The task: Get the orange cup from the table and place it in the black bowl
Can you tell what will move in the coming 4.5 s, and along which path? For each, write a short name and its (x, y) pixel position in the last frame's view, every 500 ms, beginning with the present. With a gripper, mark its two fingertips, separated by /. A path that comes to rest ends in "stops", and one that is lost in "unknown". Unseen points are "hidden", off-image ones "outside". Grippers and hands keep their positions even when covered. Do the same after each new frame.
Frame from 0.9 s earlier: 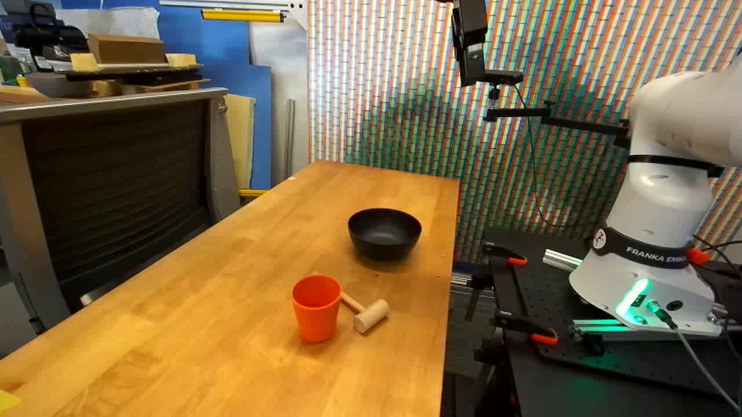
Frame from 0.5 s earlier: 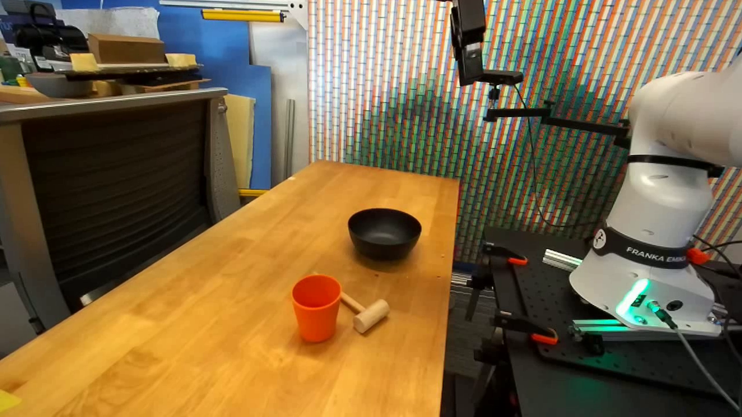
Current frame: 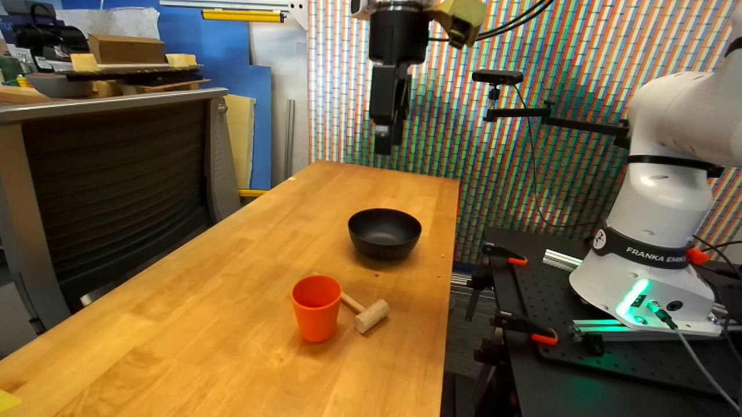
orange plastic cup: (317, 308) (317, 308) (317, 308) (316, 308) (314, 306) (305, 218) (352, 170) (382, 205) (380, 226) (381, 231)
gripper: (394, 145)/(383, 155) (366, 213)/(350, 236) (351, 248)/(337, 282) (332, 279)/(323, 301) (324, 295)/(323, 297) (315, 210)/(313, 211) (368, 165)/(366, 166) (397, 205)/(396, 205) (397, 225)/(393, 226) (401, 216)/(376, 214)

